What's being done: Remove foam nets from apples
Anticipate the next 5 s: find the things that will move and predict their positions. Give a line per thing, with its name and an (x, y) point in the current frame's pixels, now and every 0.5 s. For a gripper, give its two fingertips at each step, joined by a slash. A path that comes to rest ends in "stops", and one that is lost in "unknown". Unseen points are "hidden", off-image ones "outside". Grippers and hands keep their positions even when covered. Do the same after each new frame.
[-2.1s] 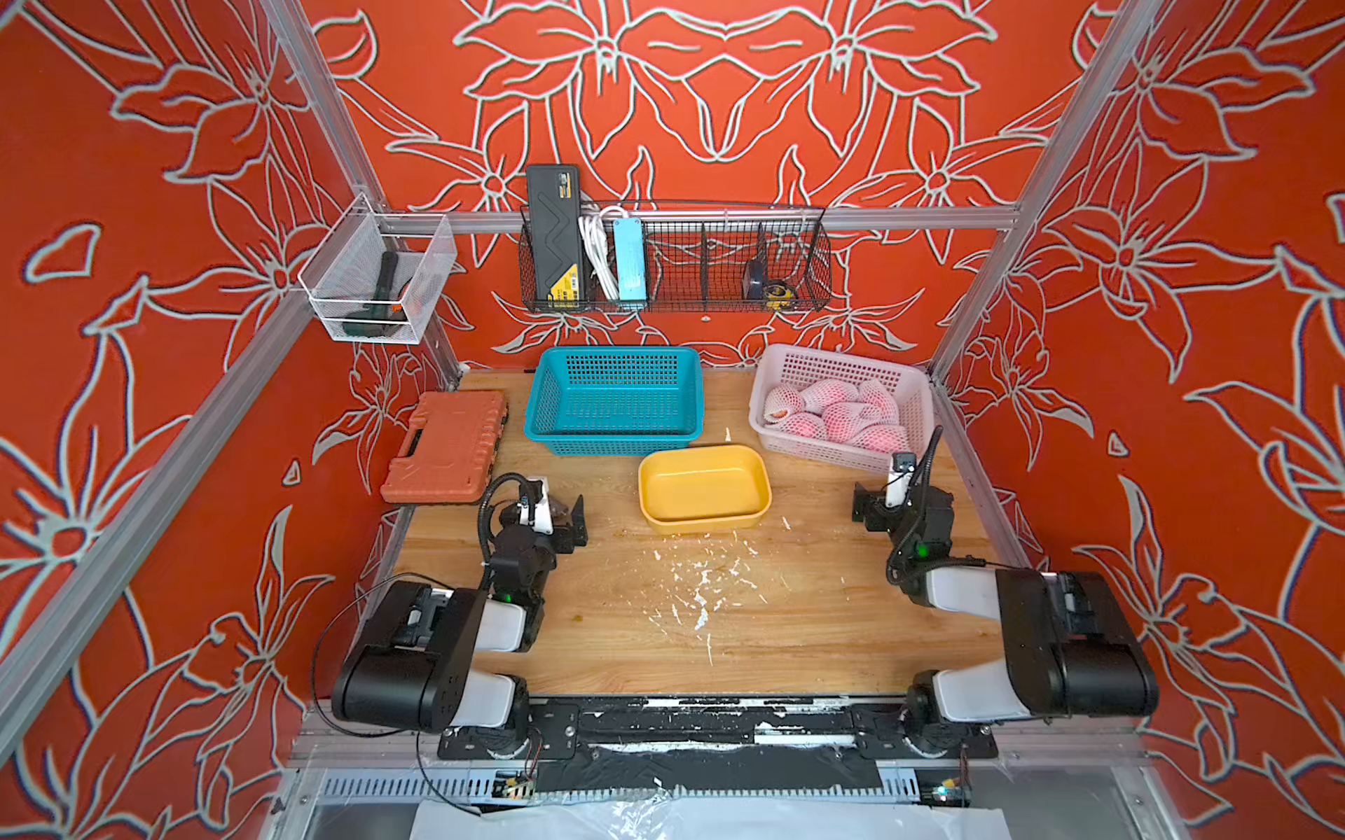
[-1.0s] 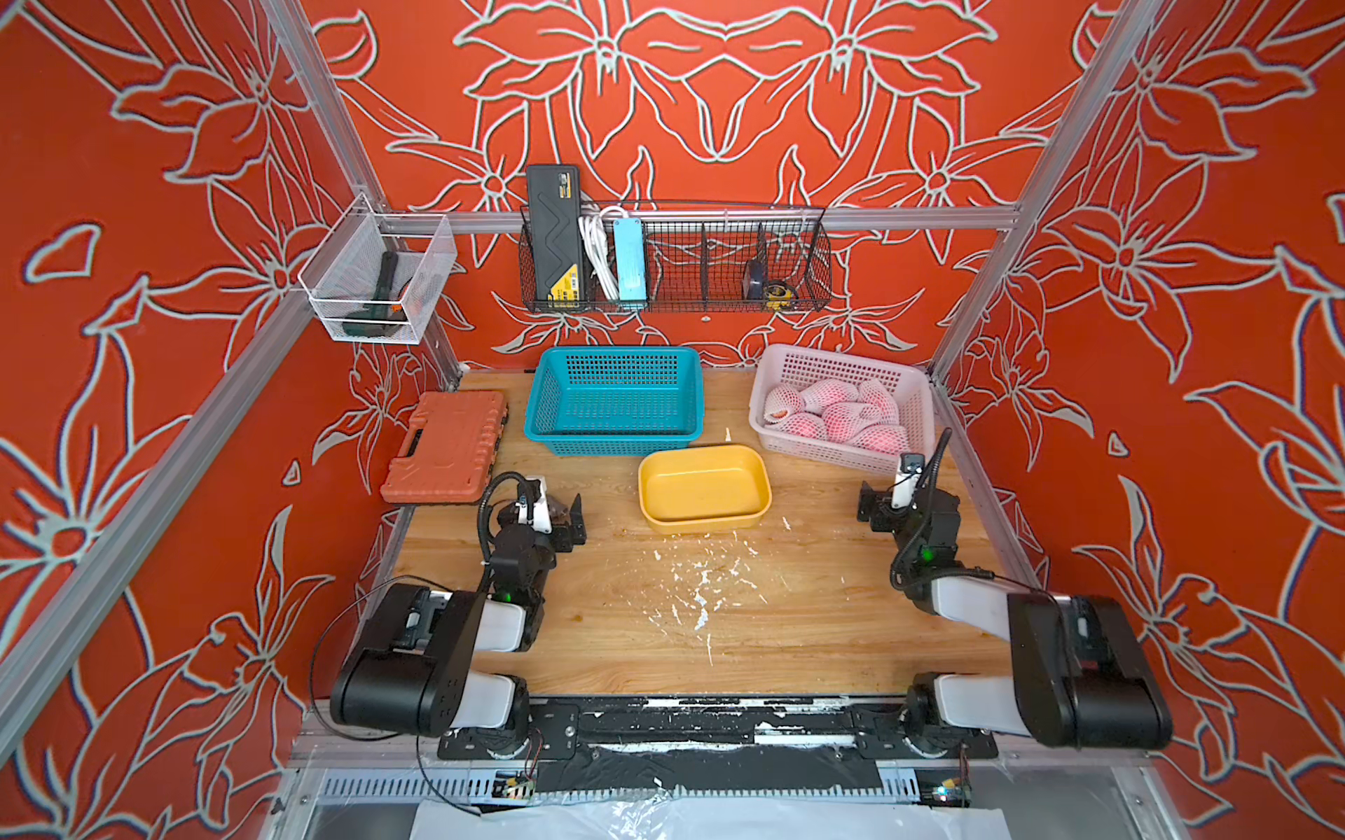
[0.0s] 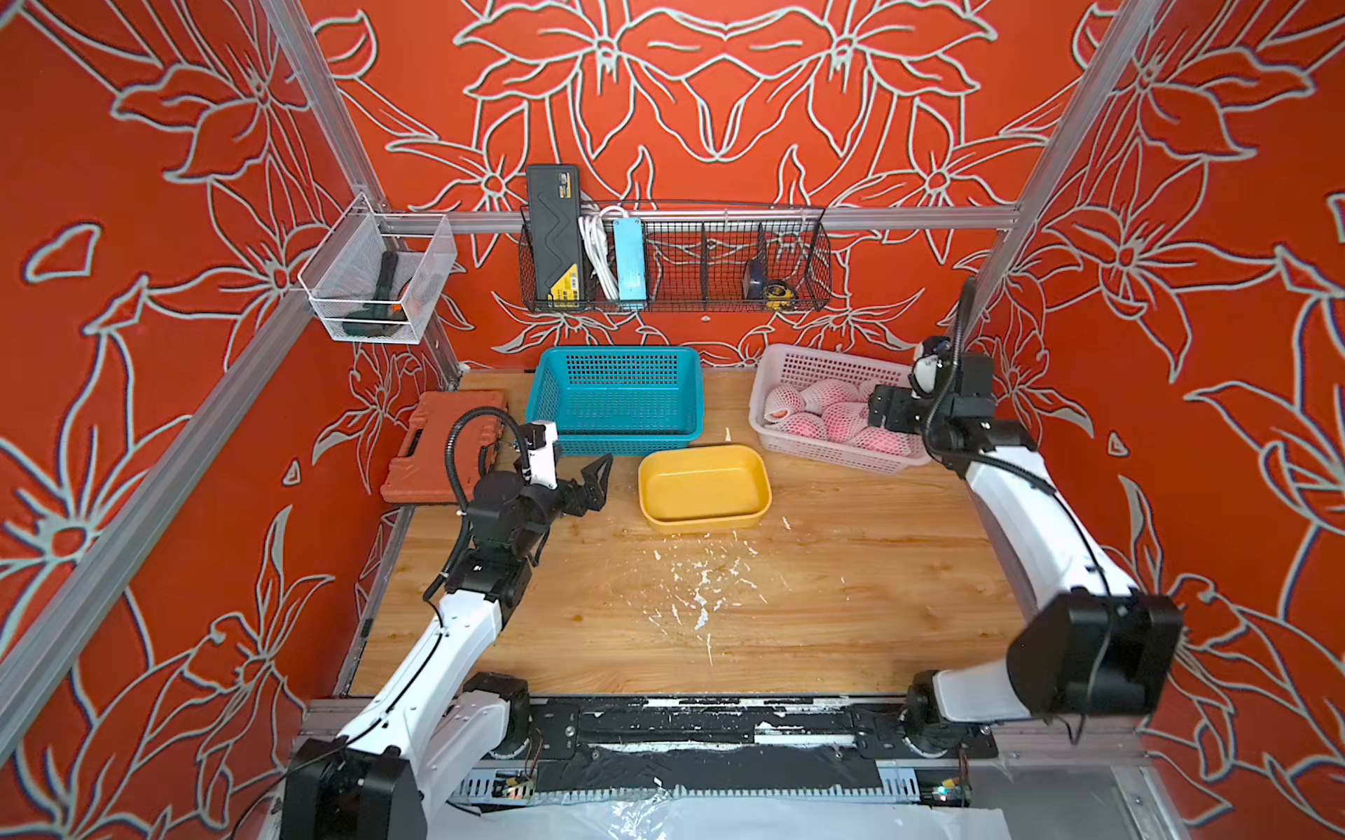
red apple: (847, 422) (847, 422) (847, 422) (847, 422) (847, 422) (847, 422) (845, 422) (849, 412) (828, 444) (787, 502) (742, 561)
white foam net: (851, 420) (851, 420) (851, 420) (851, 420) (851, 420) (851, 420) (849, 420) (852, 410) (831, 441) (789, 499) (744, 556)
left gripper: (563, 449)/(612, 456) (595, 455)/(636, 466) (609, 456)/(647, 469) (618, 456)/(654, 470) (624, 454)/(660, 470) (628, 451)/(662, 468) (626, 449)/(662, 466) (622, 445)/(660, 462) (615, 457)/(657, 471) (605, 475)/(649, 487) (595, 489)/(637, 502)
right gripper: (872, 393)/(910, 386) (863, 400)/(894, 386) (846, 405)/(876, 392) (828, 411)/(857, 400) (824, 418)/(853, 405) (826, 420)/(853, 407) (830, 412)/(845, 405) (841, 399)/(850, 395) (821, 435)/(834, 438) (777, 496)/(796, 507) (731, 556)/(752, 571)

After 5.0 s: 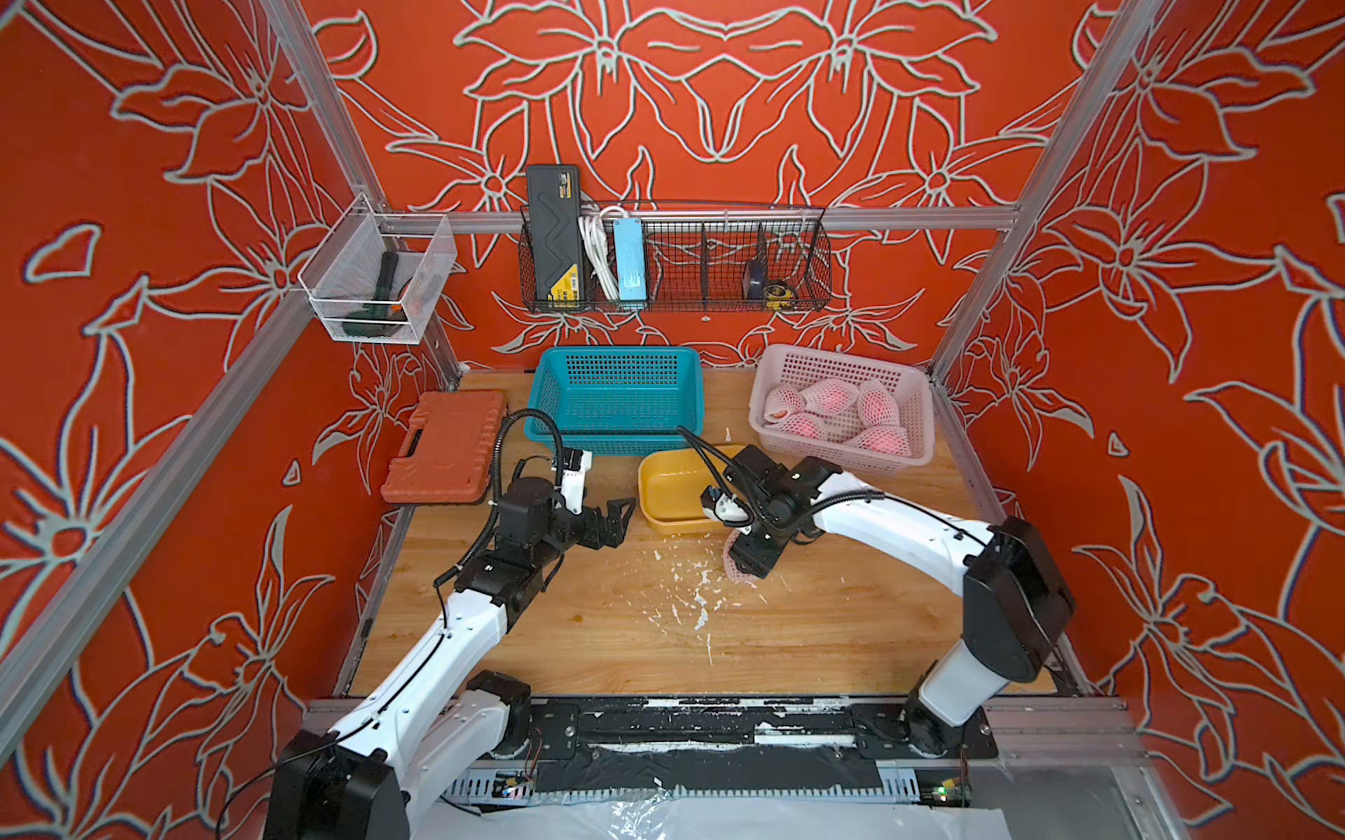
red apple: (742, 561) (727, 567) (727, 566) (729, 565) (730, 565) (731, 565) (732, 566) (731, 567) (722, 570) (706, 578) (698, 588)
white foam net: (744, 556) (729, 563) (729, 562) (731, 561) (732, 560) (733, 559) (734, 559) (734, 560) (726, 563) (712, 570) (704, 577)
left gripper: (595, 489)/(637, 502) (593, 496)/(635, 508) (608, 506)/(646, 525) (632, 518)/(664, 546) (661, 525)/(687, 559) (693, 531)/(714, 569) (726, 534)/(740, 566) (739, 539)/(748, 557) (735, 545)/(739, 551) (718, 549)/(722, 555) (708, 556)/(712, 563)

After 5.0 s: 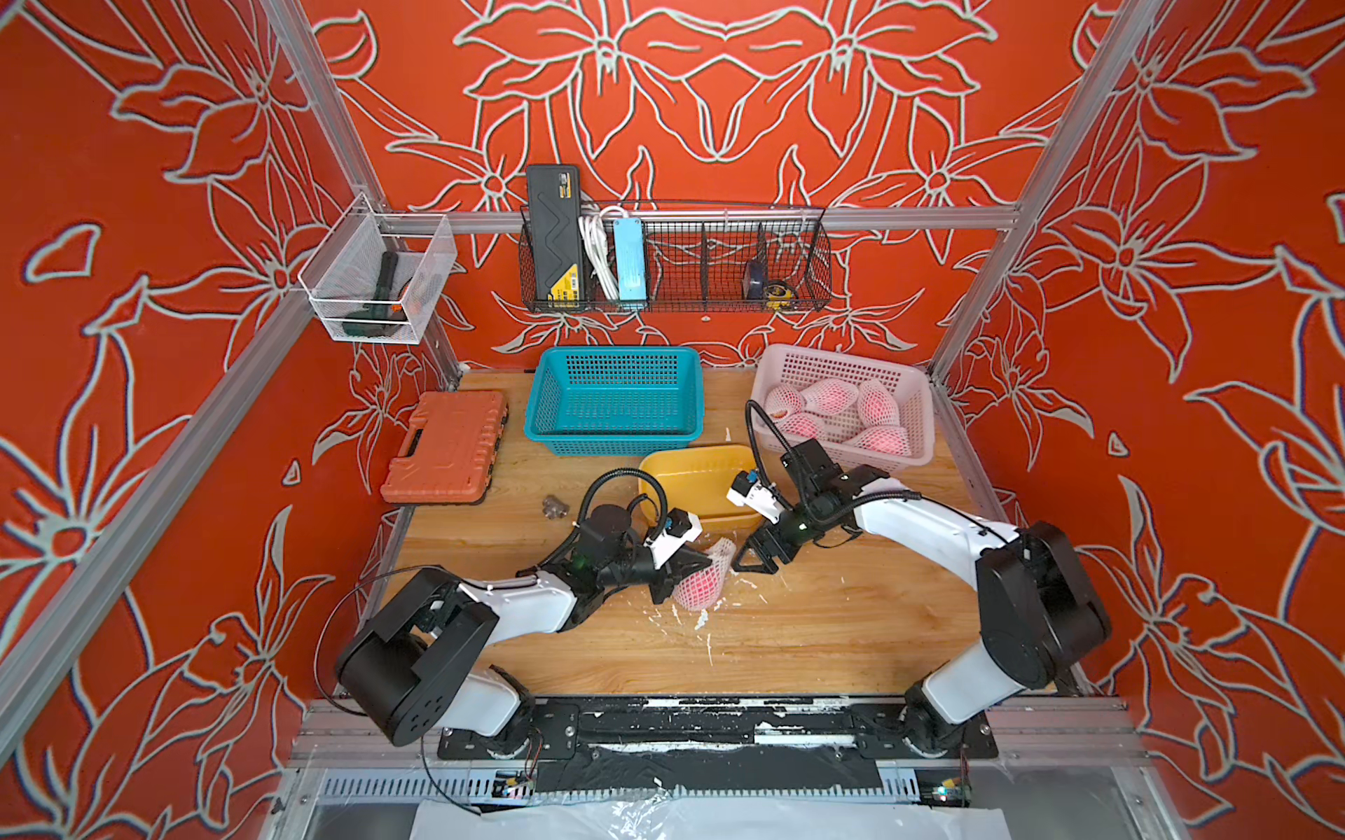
white foam net: (704, 577) (703, 580) (701, 582) (704, 577) (713, 570) (715, 571) (718, 566) (721, 563) (721, 563) (719, 562) (718, 541)
left gripper: (708, 556)/(712, 563) (706, 558)/(710, 564) (704, 559)/(708, 565) (700, 553)/(709, 568) (696, 542)/(713, 574) (711, 542)/(721, 569) (714, 548)/(721, 563) (717, 552)/(721, 559) (719, 552)/(723, 559) (718, 551)/(723, 558) (703, 524)/(725, 554)

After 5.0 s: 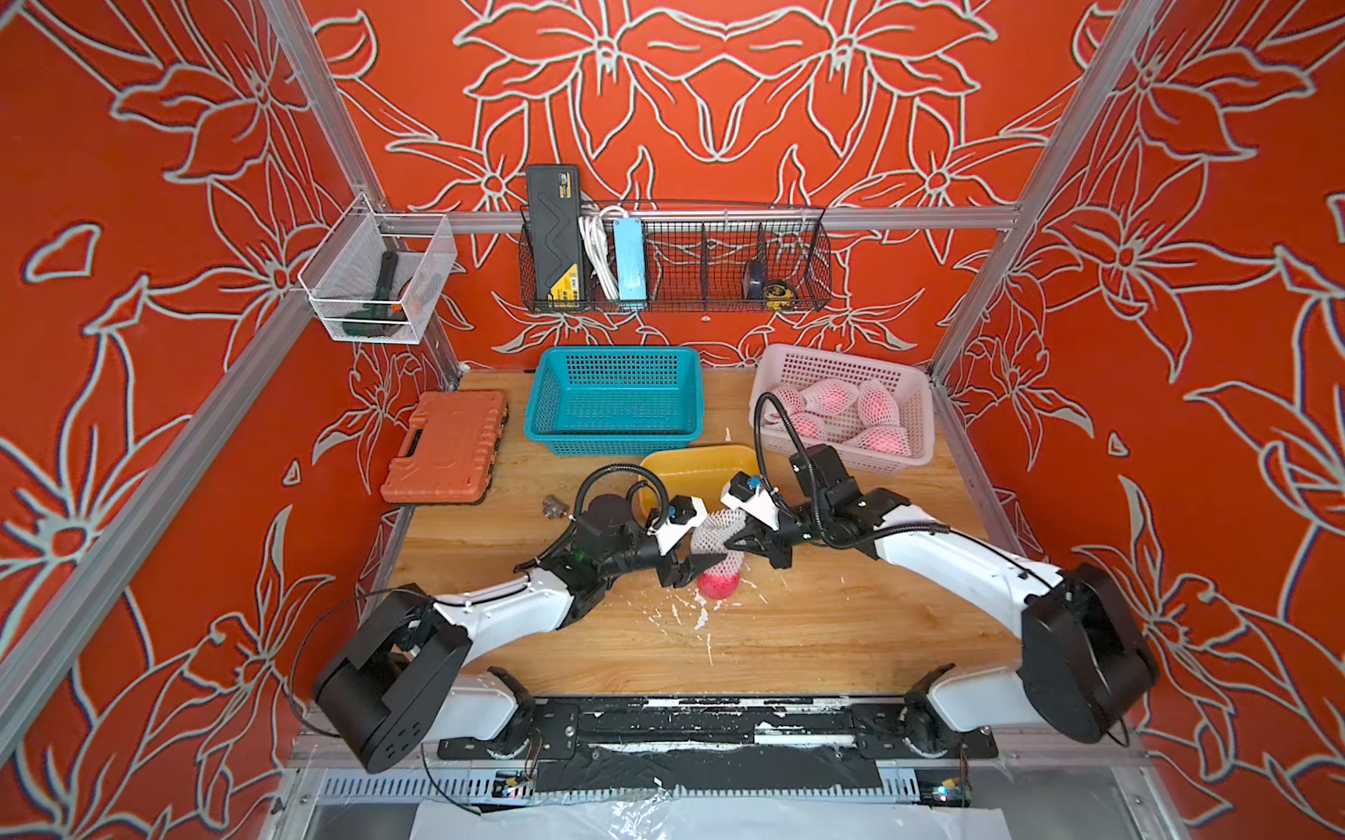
red apple: (717, 577) (717, 575) (717, 575) (717, 575) (717, 575) (721, 575) (716, 531) (697, 442) (678, 393) (674, 408) (672, 414)
white foam net: (717, 544) (738, 488) (736, 461) (726, 469) stops
left gripper: (706, 527)/(727, 556) (665, 494)/(696, 526) (662, 513)/(691, 545) (676, 539)/(700, 576) (699, 558)/(717, 596) (726, 556)/(734, 595) (719, 514)/(730, 549) (690, 428)/(712, 455) (668, 384)/(695, 399) (663, 396)/(692, 409) (654, 391)/(693, 404)
right gripper: (723, 540)/(725, 546) (744, 490)/(749, 496) (750, 464)/(762, 476) (749, 466)/(771, 488) (760, 482)/(790, 510) (771, 506)/(803, 533) (779, 497)/(810, 527) (794, 482)/(823, 515) (788, 484)/(815, 516) (791, 458)/(811, 489) (796, 409)/(808, 439)

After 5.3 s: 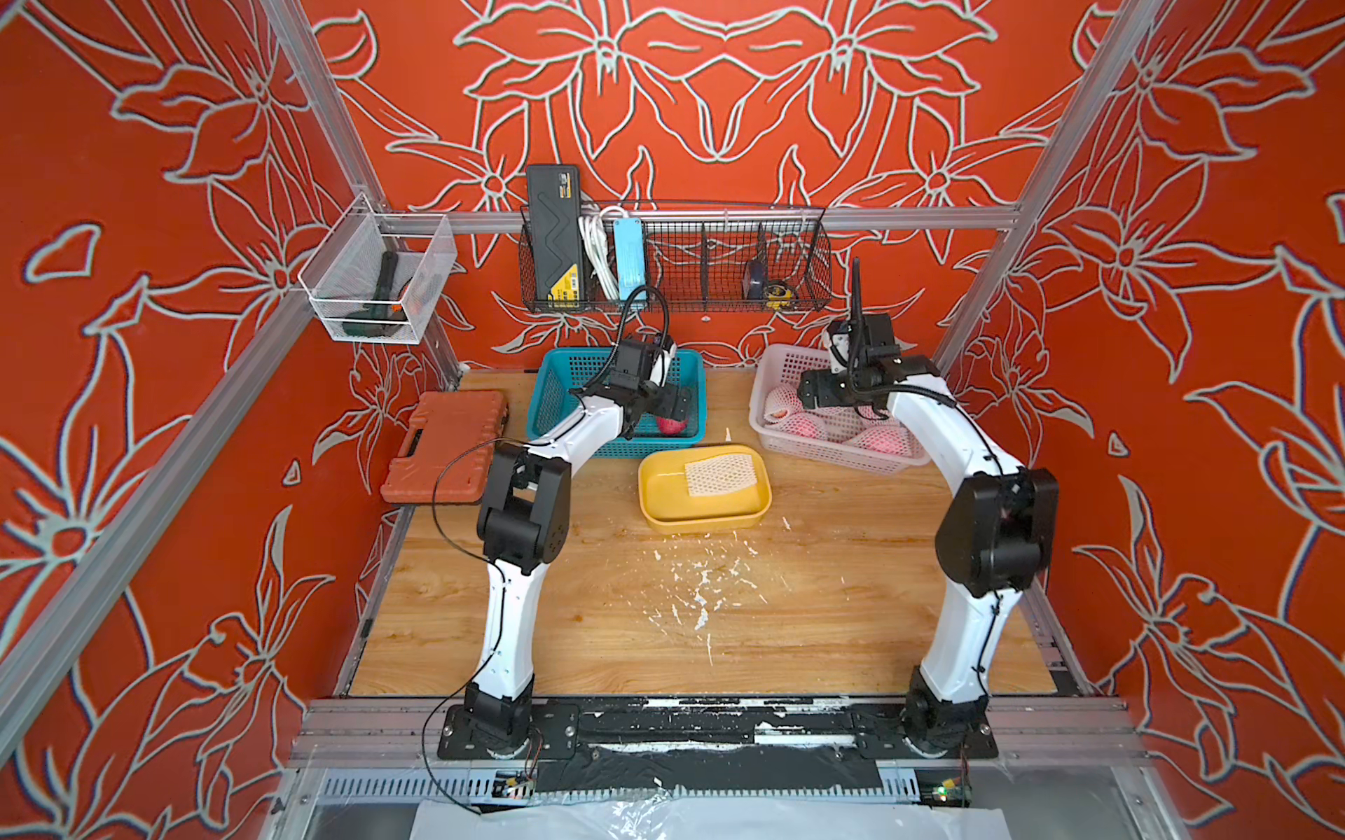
apple in foam net: (784, 403) (784, 403) (784, 403) (783, 403) (780, 402) (781, 402) (785, 396) (790, 389) (796, 409) (793, 481) (792, 534)
left gripper: (649, 388)/(693, 401) (645, 382)/(690, 393) (645, 395)/(687, 407) (645, 395)/(687, 407) (645, 395)/(687, 407) (645, 396)/(688, 408) (643, 402)/(686, 416) (641, 409)/(683, 423) (636, 421)/(678, 438) (644, 473)/(680, 497) (651, 499)/(684, 527)
right gripper: (799, 380)/(807, 409) (785, 371)/(783, 399) (777, 371)/(771, 397) (775, 374)/(768, 400) (774, 378)/(767, 400) (778, 383)/(771, 399) (781, 381)/(777, 392) (785, 373)/(783, 384) (785, 391)/(788, 402) (777, 468)/(783, 478) (777, 518)/(791, 530)

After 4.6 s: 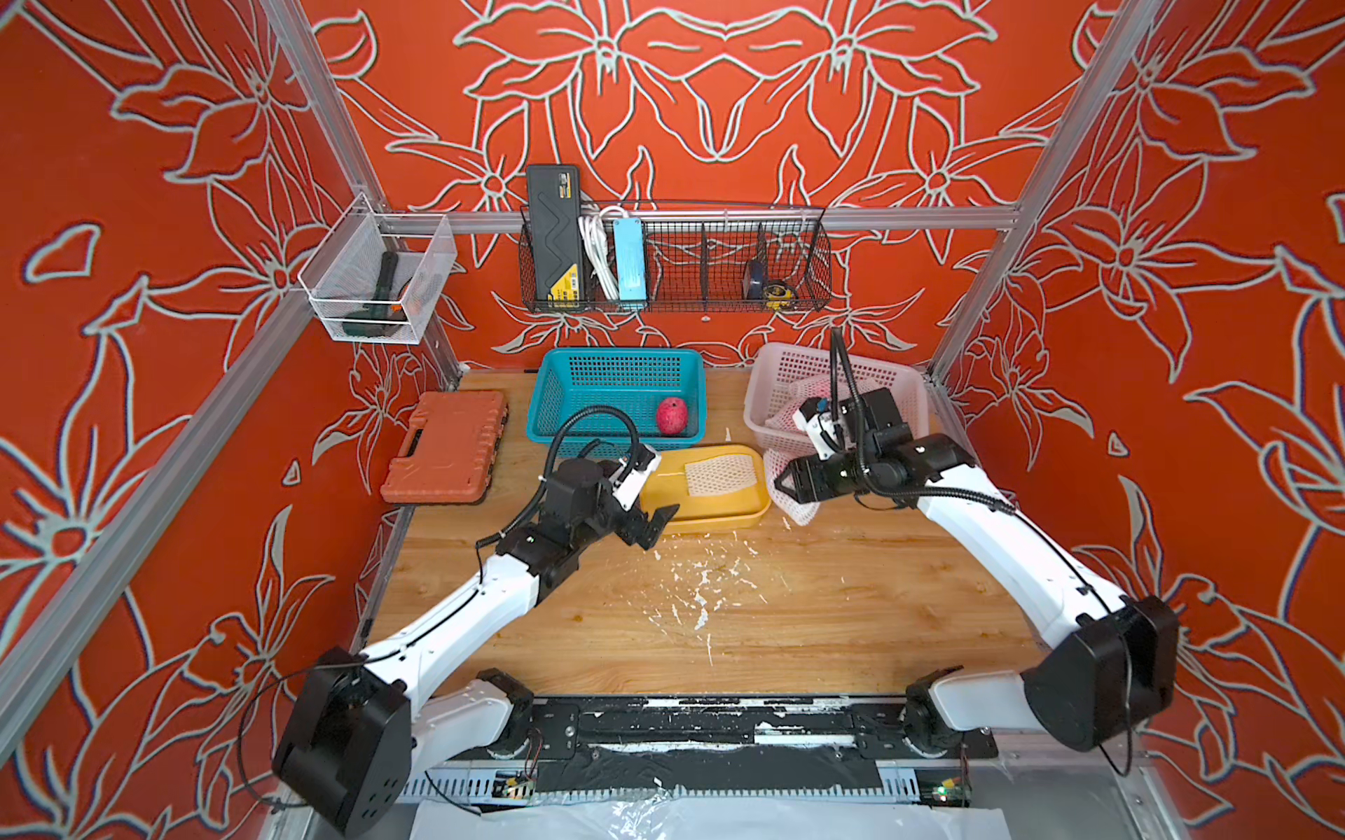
apple in foam net: (792, 491) (792, 540) (775, 560) (766, 571) (766, 570) (771, 565) (776, 563) (776, 563) (779, 563) (780, 559) (765, 559)
left gripper: (645, 481)/(681, 506) (652, 502)/(684, 531) (657, 508)/(687, 539) (659, 510)/(689, 543) (672, 522)/(699, 558) (706, 548)/(721, 592) (750, 567)/(757, 613) (766, 563)/(772, 610) (784, 551)/(791, 596) (785, 548)/(793, 577) (764, 543)/(770, 556)
right gripper: (776, 479)/(782, 489) (777, 524)/(792, 537) (761, 547)/(794, 559) (752, 559)/(793, 575) (745, 556)/(793, 573) (744, 548)/(803, 565) (748, 540)/(809, 556) (764, 517)/(816, 534) (784, 497)/(829, 519) (801, 495)/(837, 510) (803, 504)/(830, 532)

